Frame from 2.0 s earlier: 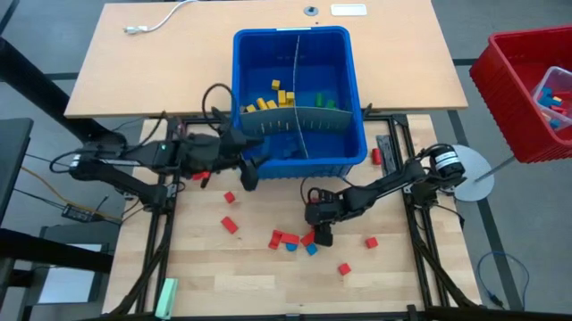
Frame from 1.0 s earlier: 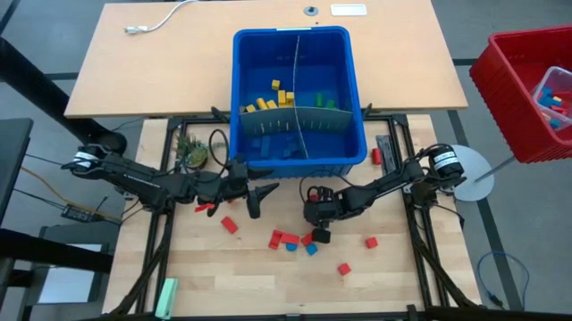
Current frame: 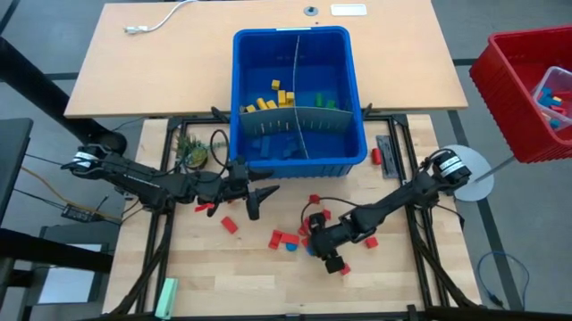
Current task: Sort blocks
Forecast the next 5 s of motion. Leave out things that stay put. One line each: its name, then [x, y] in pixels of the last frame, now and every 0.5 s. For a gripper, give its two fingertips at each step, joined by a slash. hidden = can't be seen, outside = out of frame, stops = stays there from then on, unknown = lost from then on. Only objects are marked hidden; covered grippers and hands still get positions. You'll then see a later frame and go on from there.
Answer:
blue cube: [311, 249] hidden [314, 251] [314, 252] hidden [308, 177] [298, 149] [274, 136] [256, 143] stops
robot's right gripper: [312, 255]/[309, 245] [313, 255]/[309, 244] [316, 255]/[316, 242] [313, 259]/[313, 244] [313, 254]/[313, 246] [306, 218]/[307, 211] [290, 139]/[294, 132] [284, 128]/[292, 118] [298, 149]/[302, 134] [314, 206]/[312, 190] [312, 202]/[312, 188]

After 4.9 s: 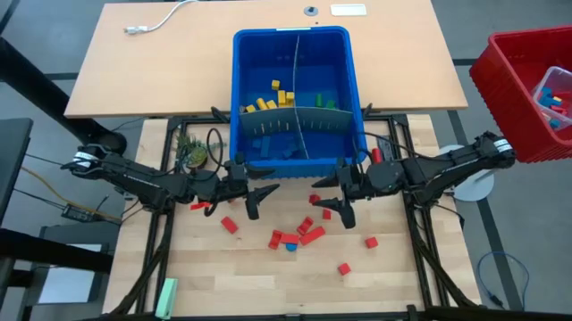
robot's left gripper: [276, 171]/[280, 186] [276, 171]/[280, 186] [276, 171]/[280, 186] [275, 169]/[279, 182] [278, 190]/[277, 204] [278, 195]/[277, 210] stops
robot's right gripper: [313, 202]/[313, 186] [306, 203]/[307, 189] [294, 244]/[291, 230] [293, 262]/[292, 250] [291, 256]/[291, 246] [290, 253]/[290, 243] [289, 256]/[288, 247] [286, 260]/[285, 250] [285, 264]/[287, 247] [284, 265]/[286, 253] [286, 258]/[287, 251]

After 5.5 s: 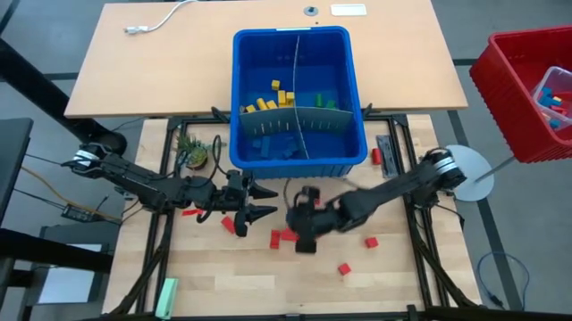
blue half-round block: hidden [291, 145] hidden [253, 150] stops
red cube: hidden [326, 214] [326, 214] hidden hidden hidden [325, 215] [325, 216] [325, 217] [323, 214] [316, 195]
robot's left gripper: [278, 196]/[277, 210] [276, 206]/[275, 219] [275, 208]/[275, 222] [274, 210]/[274, 224] [274, 210]/[274, 224] [274, 210]/[274, 224] [274, 212]/[273, 225] [274, 212]/[273, 226] [274, 209]/[274, 222] stops
robot's right gripper: [290, 220]/[291, 212] [290, 143]/[294, 136] [278, 136]/[284, 128] [294, 180]/[298, 167] [326, 219]/[327, 204] [326, 220]/[328, 209] [325, 217]/[327, 206] [323, 220]/[326, 210] [318, 219]/[324, 207] [319, 217]/[321, 211] [309, 180]/[312, 173]

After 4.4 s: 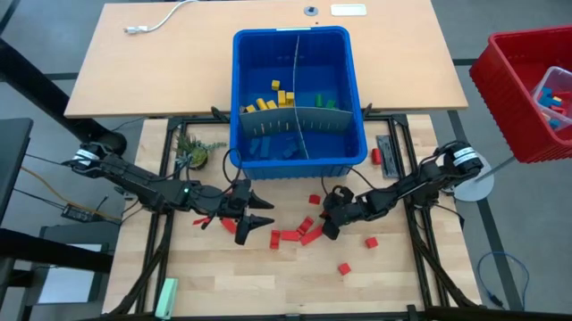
red cube: [325, 217] [315, 202] [320, 163] [319, 151] [316, 153] stops
red cube: [371, 243] [371, 243] [371, 243] [371, 243] hidden hidden hidden hidden hidden [334, 183] [323, 146]
robot's right gripper: [320, 216]/[323, 209] [306, 199]/[308, 193] [325, 125]/[333, 120] [317, 171]/[321, 158] [345, 256]/[342, 239] [369, 245]/[367, 232] [376, 249]/[375, 234] [375, 250]/[374, 237] [359, 256]/[359, 249] [329, 179]/[332, 173] [324, 144]/[336, 133]

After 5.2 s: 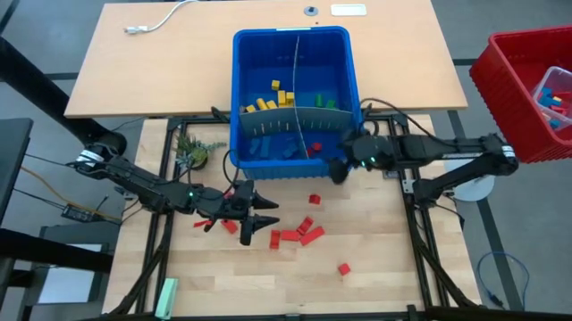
red cube: [344, 268] [344, 268] hidden hidden hidden [325, 198] [326, 141] [320, 148] [318, 151] [316, 153] [315, 155]
robot's right gripper: [322, 159]/[334, 146] [333, 243]/[332, 224] [349, 278]/[345, 261] [349, 277]/[344, 262] [343, 270]/[341, 263] [323, 195]/[326, 187] [327, 138]/[333, 132] [324, 138]/[334, 129] [308, 197]/[312, 180] [306, 228]/[304, 213] [310, 227]/[306, 215]

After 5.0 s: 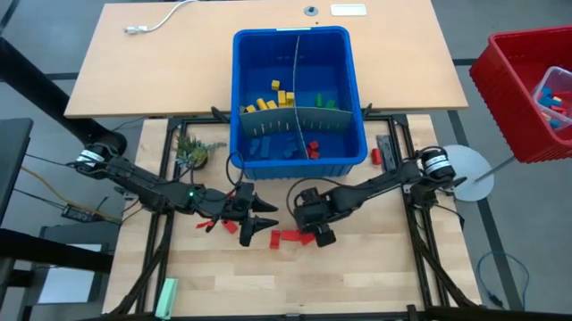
red arch block: hidden hidden hidden hidden [327, 139] [329, 127] hidden hidden hidden hidden hidden
robot's right gripper: [310, 227]/[306, 215] [311, 228]/[306, 217] [311, 226]/[309, 219] [317, 199]/[317, 192] [331, 142]/[336, 136] [330, 136]/[338, 129] [315, 171]/[319, 161] [317, 209]/[316, 196] [314, 234]/[313, 221] [314, 244]/[311, 229] [314, 237]/[312, 229]

